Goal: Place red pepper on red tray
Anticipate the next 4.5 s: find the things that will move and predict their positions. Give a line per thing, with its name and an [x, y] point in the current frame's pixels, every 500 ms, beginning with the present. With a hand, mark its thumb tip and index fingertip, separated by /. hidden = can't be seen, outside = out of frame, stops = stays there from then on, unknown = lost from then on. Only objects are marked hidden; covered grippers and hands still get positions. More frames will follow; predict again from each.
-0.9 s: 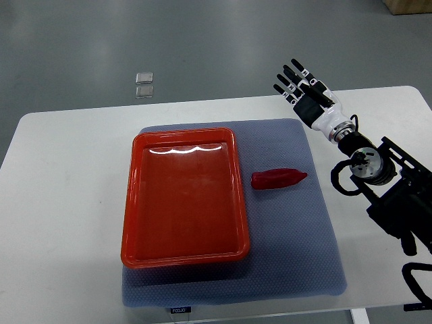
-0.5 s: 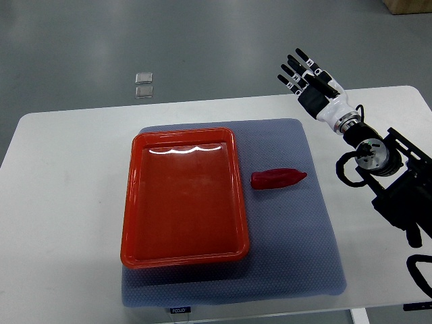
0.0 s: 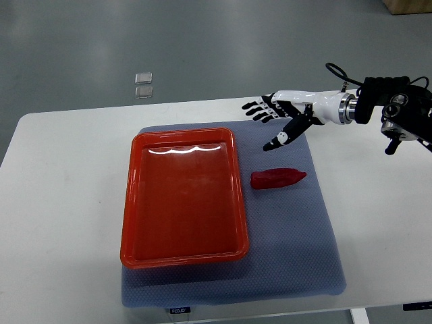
red pepper: [277, 178] [277, 178] [278, 179] [279, 176] [273, 146] [233, 163] [194, 179] [183, 182] stops
black and white robot hand: [265, 148]/[243, 107] [286, 179]/[255, 145] [290, 190]/[264, 162] [288, 179]/[274, 164] [283, 149]/[268, 136] [244, 165]/[229, 152] [206, 182]/[190, 167] [193, 180]/[172, 151] [241, 137]/[223, 104] [326, 67]/[319, 42]

